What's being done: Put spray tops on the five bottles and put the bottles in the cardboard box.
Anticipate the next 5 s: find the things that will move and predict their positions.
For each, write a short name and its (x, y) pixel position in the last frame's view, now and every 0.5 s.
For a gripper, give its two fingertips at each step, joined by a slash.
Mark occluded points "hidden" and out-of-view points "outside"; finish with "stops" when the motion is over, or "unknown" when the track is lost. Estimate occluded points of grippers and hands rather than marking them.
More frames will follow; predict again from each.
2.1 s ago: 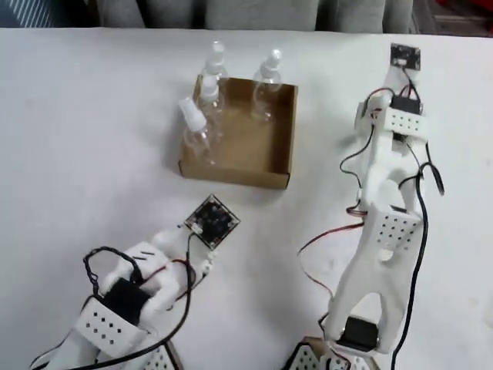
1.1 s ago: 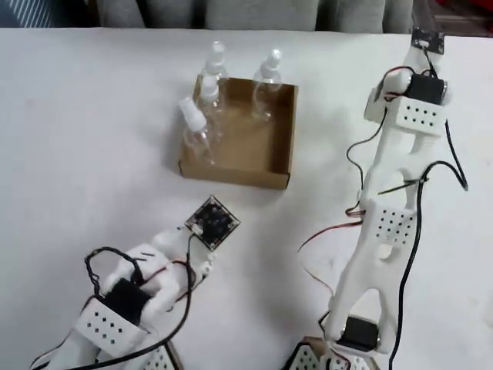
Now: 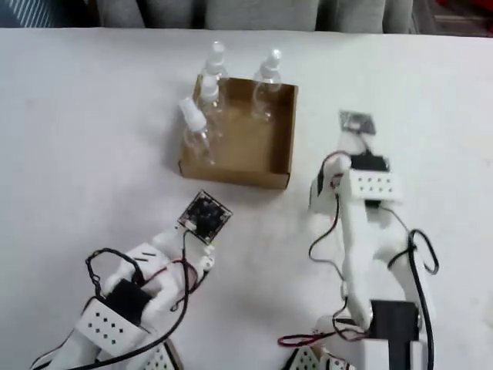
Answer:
left gripper: (198, 244)/(205, 250) (207, 229)/(230, 237) (245, 235)/(278, 251) (287, 221)/(317, 227) (304, 230)/(341, 234) (302, 234)/(333, 238) (299, 238)/(324, 243) (297, 241)/(317, 247) (301, 241)/(316, 247) stops
right gripper: (320, 217)/(333, 217) (313, 234)/(331, 232) (384, 218)/(402, 224) (433, 240)/(448, 249) (439, 251)/(453, 261) outside outside outside outside outside outside

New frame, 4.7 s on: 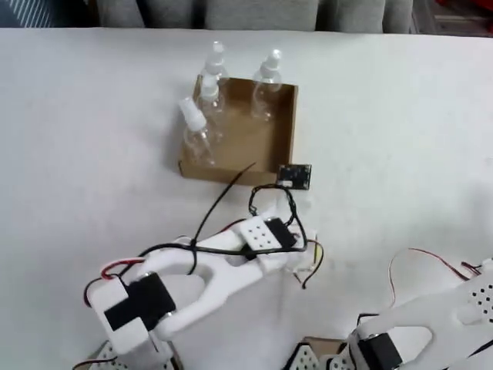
white spray top with tube: (315, 249) (315, 249) (315, 249) (314, 248) (313, 247) (313, 247) (313, 247) (311, 247) hidden (233, 160) (204, 141)
left gripper: (303, 241)/(316, 247) (303, 241)/(316, 247) (303, 241)/(316, 247) (302, 240)/(315, 246) (301, 240)/(314, 245) (301, 240)/(314, 245) (301, 240)/(314, 245) (300, 239)/(312, 246) (281, 222)/(294, 230) (245, 180)/(260, 185) (196, 134)/(215, 132)
right gripper: outside outside outside outside outside outside outside outside (428, 214)/(456, 230) (368, 202)/(402, 208) (278, 192)/(312, 179)

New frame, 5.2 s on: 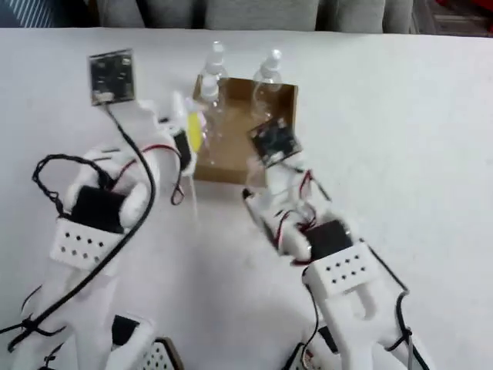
white spray top with tube: (184, 129) (173, 93) (189, 96) (199, 102) (199, 103) (207, 117) (225, 148) (232, 167) (238, 175) (244, 176) (260, 162)
clear plastic bottle: (260, 179) (242, 206) (242, 213) (244, 213) (244, 213) (244, 212) (246, 212) (250, 210) (250, 209) (256, 206) (269, 196)
left gripper: (174, 116)/(195, 112) (159, 80)/(185, 74) (175, 82)/(204, 78) (185, 88)/(215, 84) (184, 89)/(215, 85) (194, 106)/(224, 103) (214, 142)/(243, 142) (221, 164)/(248, 163) (229, 171)/(254, 172) (232, 176)/(258, 180) (229, 182)/(264, 192)
right gripper: (244, 190)/(277, 170) (226, 219)/(258, 196) (223, 220)/(256, 197) (223, 217)/(257, 194) (223, 217)/(257, 194) (224, 217)/(257, 193) (225, 217)/(257, 193) (229, 217)/(261, 192) (230, 217)/(262, 191) (236, 211)/(268, 188) (248, 196)/(283, 177)

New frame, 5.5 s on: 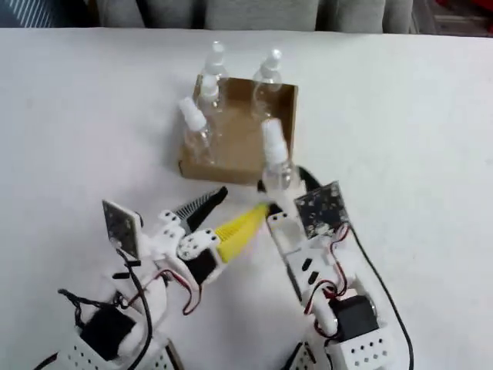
white spray top with tube: (276, 148) (296, 129) (269, 149) (283, 167) (295, 144) (294, 114) (282, 99) (285, 98) (281, 97) (279, 95) (283, 96)
clear plastic bottle: (283, 187) (288, 164) (261, 182) (262, 181) (273, 158) (275, 136) (269, 127) (274, 127) stops
left gripper: (226, 188)/(270, 203) (238, 207)/(245, 210) (247, 218)/(253, 222) (245, 221)/(250, 225) (218, 220)/(223, 223) (140, 208)/(148, 210) (136, 218)/(144, 221) stops
right gripper: (260, 181)/(299, 166) (264, 154)/(306, 146) (235, 177)/(279, 162) (241, 177)/(289, 169) (256, 151)/(301, 147) (259, 123)/(300, 121) (252, 113)/(291, 112) (260, 112)/(296, 110) (258, 111)/(294, 109) (256, 113)/(292, 109) (259, 117)/(295, 113)

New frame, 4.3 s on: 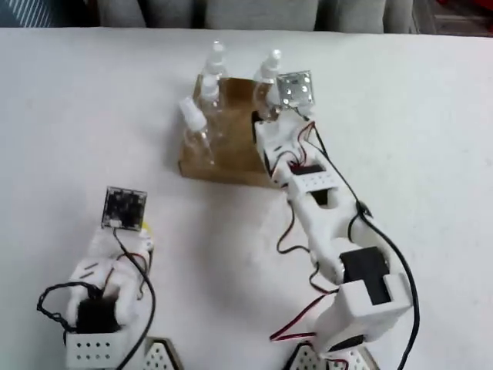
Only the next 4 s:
right gripper: (255, 112)/(291, 108) (258, 116)/(294, 112) (259, 118)/(302, 114) (257, 118)/(313, 114) (259, 121)/(319, 115) (271, 143)/(338, 131) (313, 175)/(344, 173) (324, 206)/(337, 208) (320, 229)/(331, 231)

